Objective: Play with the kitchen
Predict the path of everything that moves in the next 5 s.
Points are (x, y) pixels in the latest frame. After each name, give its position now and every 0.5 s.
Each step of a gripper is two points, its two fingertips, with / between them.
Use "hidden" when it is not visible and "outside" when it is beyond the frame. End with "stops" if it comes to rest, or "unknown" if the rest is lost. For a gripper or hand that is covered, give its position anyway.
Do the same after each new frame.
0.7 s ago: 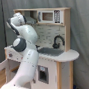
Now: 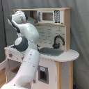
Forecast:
white robot gripper: (25, 40)/(31, 37) (25, 40)/(31, 36) (25, 39)/(31, 36) (25, 40)/(31, 36) (25, 40)/(32, 37) (26, 41)/(33, 38) (29, 42)/(35, 39) (31, 44)/(38, 40) (34, 45)/(40, 42) (37, 46)/(43, 42) (40, 46)/(47, 43)

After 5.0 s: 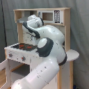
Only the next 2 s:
white robot gripper: (40, 46)/(47, 43) (43, 51)/(49, 47) (43, 53)/(50, 49) (41, 52)/(48, 48) (35, 48)/(42, 44)

